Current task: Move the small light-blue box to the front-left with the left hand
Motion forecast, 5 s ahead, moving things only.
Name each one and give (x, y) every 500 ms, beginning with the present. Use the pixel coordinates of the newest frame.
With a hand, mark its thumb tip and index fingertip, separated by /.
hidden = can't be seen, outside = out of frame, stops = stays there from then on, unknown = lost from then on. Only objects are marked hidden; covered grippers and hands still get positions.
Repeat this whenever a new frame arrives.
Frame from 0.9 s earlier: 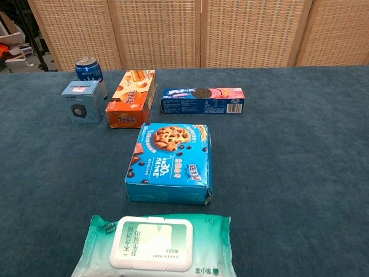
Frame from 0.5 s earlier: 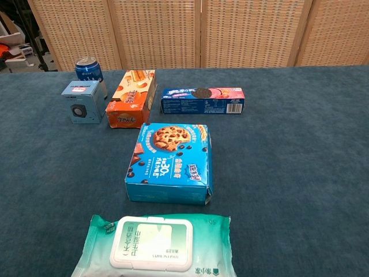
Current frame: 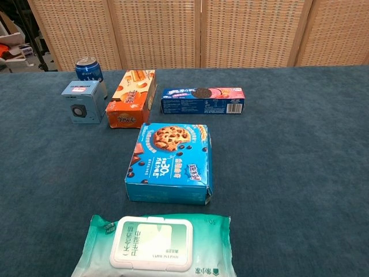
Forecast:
small light-blue box: (84, 102) (84, 102) (84, 102) (83, 105) (76, 100) (41, 122) (18, 152) (17, 160) (13, 162) (20, 141) (29, 135)
left robot hand: outside (55, 125)/(81, 78) (75, 117)/(97, 74) (82, 117)/(99, 83) (78, 111)/(95, 78) (39, 136)/(70, 98) (12, 169)/(57, 116) (4, 176)/(45, 114) (7, 178)/(38, 132) (22, 154)/(42, 120) (34, 144)/(45, 109)

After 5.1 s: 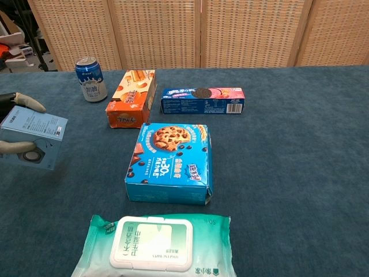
small light-blue box: (29, 138) (27, 156) (10, 170) (10, 170) (10, 170) (10, 170) (13, 160) (28, 128) (43, 142) (48, 152) (43, 162)
left robot hand: (35, 146)/(45, 111) (33, 171)/(46, 131) (0, 159)/(8, 92) (16, 183)/(39, 115) (22, 182)/(43, 123) (33, 181)/(52, 138) (36, 168)/(51, 130) (42, 128)/(49, 97) (50, 138)/(57, 107) (55, 147)/(61, 116) (30, 138)/(29, 84)

